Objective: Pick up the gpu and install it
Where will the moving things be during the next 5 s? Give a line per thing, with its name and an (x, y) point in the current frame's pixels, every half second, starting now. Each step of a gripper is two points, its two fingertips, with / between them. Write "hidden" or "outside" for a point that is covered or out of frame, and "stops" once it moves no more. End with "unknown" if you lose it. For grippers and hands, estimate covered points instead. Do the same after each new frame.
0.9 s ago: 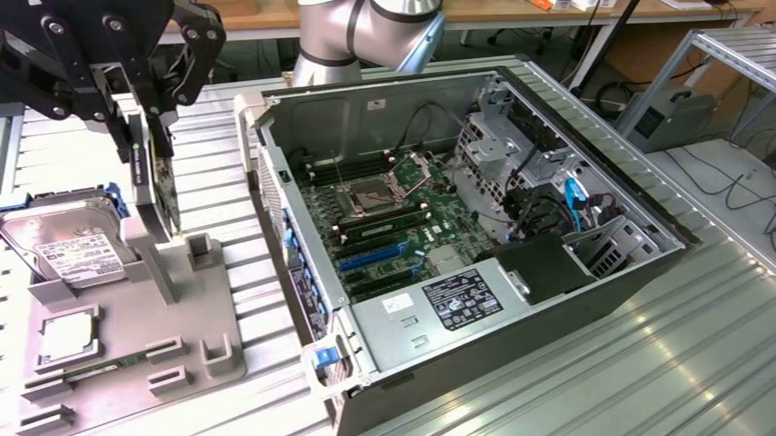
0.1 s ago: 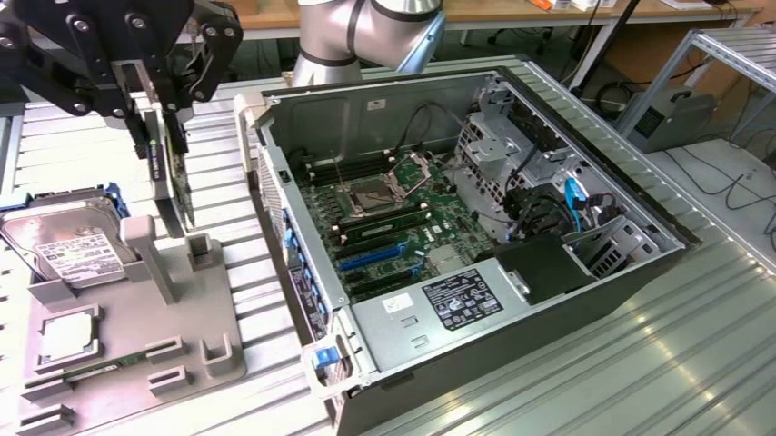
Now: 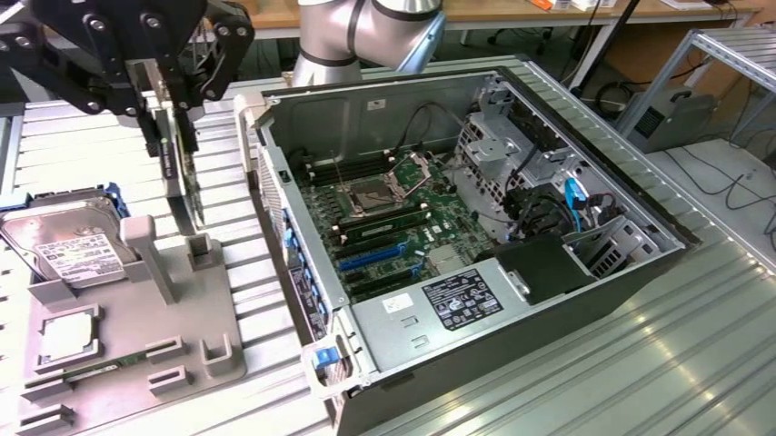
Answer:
graphics card: (177, 161) (209, 152) (247, 144) (290, 137) (321, 134) (353, 130) (384, 127) (416, 124) (445, 115) (465, 111) (487, 105)
black robot gripper: (154, 155)/(192, 149) (189, 150)/(224, 144) (230, 143)/(261, 138) (273, 136)/(301, 131) (306, 130)/(332, 125) (338, 124)/(363, 119) (371, 118)/(393, 113) (404, 113)/(424, 107) (432, 106)/(453, 100) (454, 102)/(474, 95) (479, 98)/(497, 91)

